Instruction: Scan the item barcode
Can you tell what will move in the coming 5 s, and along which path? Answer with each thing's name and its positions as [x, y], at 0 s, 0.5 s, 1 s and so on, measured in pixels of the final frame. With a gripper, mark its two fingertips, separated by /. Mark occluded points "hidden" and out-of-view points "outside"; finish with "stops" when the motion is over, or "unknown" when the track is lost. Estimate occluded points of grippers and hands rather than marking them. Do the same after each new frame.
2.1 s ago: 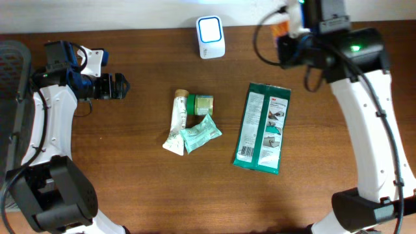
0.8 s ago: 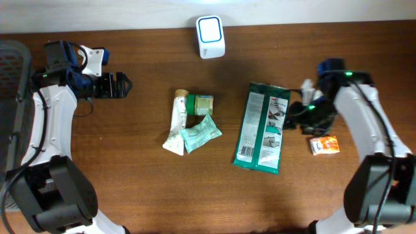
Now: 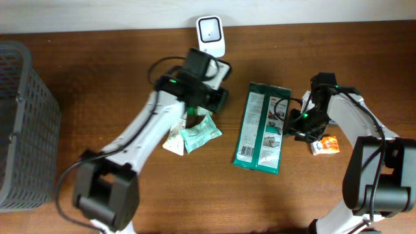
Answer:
large green and white 3M pouch: [263, 128] [263, 128] [258, 127] [246, 129] [264, 124] [262, 128] [260, 129] [267, 119] [268, 71] [250, 48] [222, 23]
robot's left gripper: [223, 99]/[223, 99] [243, 135]/[243, 135] [246, 139]/[246, 139] [247, 139]/[247, 139] [246, 134]/[246, 134] [252, 137]/[252, 137] [252, 137]/[252, 137] [244, 107]/[244, 107] [154, 70]/[168, 66] [135, 76]/[164, 68] [79, 74]/[113, 70]
robot's right gripper: [285, 134]/[293, 138] [281, 129]/[289, 133] [274, 128]/[282, 133] [256, 128]/[259, 130] [275, 124]/[275, 124] [270, 128]/[271, 129] [255, 126]/[261, 129] [262, 129]/[262, 129] [270, 69]/[270, 69] [250, 41]/[250, 41] [221, 2]/[222, 2]

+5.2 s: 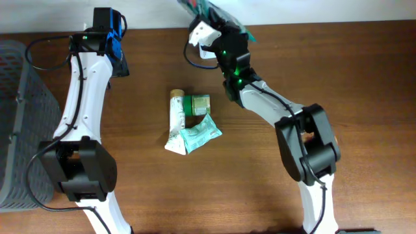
large green and white 3M pouch: [211, 13] [195, 25] hidden hidden hidden [343, 116] stops
mint green wipes packet: [200, 134] [200, 134] [200, 134] [200, 134] [200, 134] [200, 134] [200, 134] [208, 133] [220, 131] [228, 129] [237, 131]
robot's right gripper: [208, 12]/[209, 12] [195, 23]/[195, 23] [214, 4]/[214, 4] [315, 48]/[315, 48] [355, 104]/[365, 120] [281, 80]/[306, 89] [204, 119]/[222, 118] [213, 127]/[224, 128] [199, 122]/[212, 118] [204, 133]/[212, 129] [246, 111]/[257, 114]

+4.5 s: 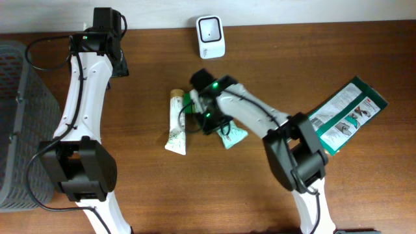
mint green wipes packet: [228, 129] [237, 131] [231, 133] [230, 130] [252, 72] [226, 25] hidden [212, 18] [229, 32] [268, 65] [307, 97]
robot's right gripper: [204, 133]/[212, 129] [246, 111]/[257, 114] [232, 129]/[244, 134] [238, 127]/[239, 127] [273, 78]/[273, 78] [237, 25]/[237, 25] [225, 8]/[225, 7] [217, 18]/[217, 18] [229, 5]/[229, 4] [326, 78]/[326, 78] [321, 109]/[338, 119]

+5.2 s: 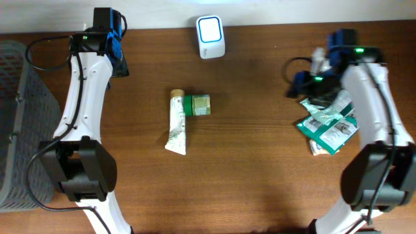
small jar with green lid: [197, 105] [200, 104] [203, 104] [208, 107] [214, 113] [219, 108] [218, 105] [218, 101] [218, 99] [221, 98] [229, 106]
robot's right gripper: [283, 94]/[303, 99] [173, 104]/[178, 103] [204, 113]/[209, 112] [193, 89]/[199, 88] [201, 109]/[208, 107] [227, 96]/[244, 93] [215, 117]/[233, 114] [213, 90]/[235, 77] [195, 100]/[210, 81] [204, 99]/[221, 84] [210, 107]/[225, 95]

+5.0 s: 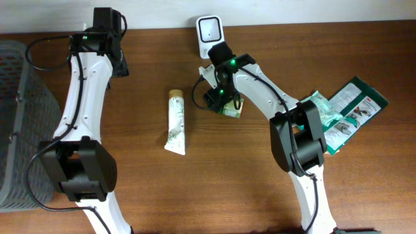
small jar with green lid: [229, 106] [232, 109] [234, 109] [226, 98] [208, 88] [207, 96] [213, 97] [213, 98] [215, 101] [217, 105] [220, 107]
robot's right gripper: [210, 107]/[225, 95] [217, 109]/[234, 90] [216, 106]/[228, 93] [211, 95]/[221, 85] [184, 76]/[188, 63] [198, 100]/[199, 84] [206, 97]/[223, 86] [201, 83]/[229, 83] [202, 91]/[224, 93] [208, 108]/[220, 98] [222, 119]/[215, 94]

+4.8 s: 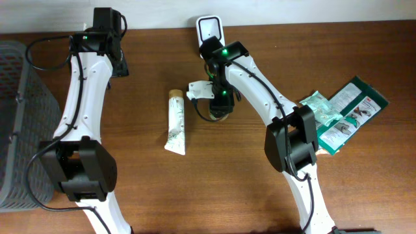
small jar with green lid: [219, 108] [221, 107] [220, 107] [223, 107] [219, 110] [215, 114] [217, 106] [229, 81] [230, 66] [207, 79] hidden
robot's right gripper: [216, 115]/[215, 99] [199, 103]/[218, 82] [207, 101]/[236, 98] [213, 107]/[230, 102] [203, 120]/[213, 100] [200, 118]/[218, 102] [206, 121]/[219, 109] [204, 100]/[211, 95] [244, 61]/[246, 55] [203, 84]/[214, 73] [203, 33]/[210, 18]

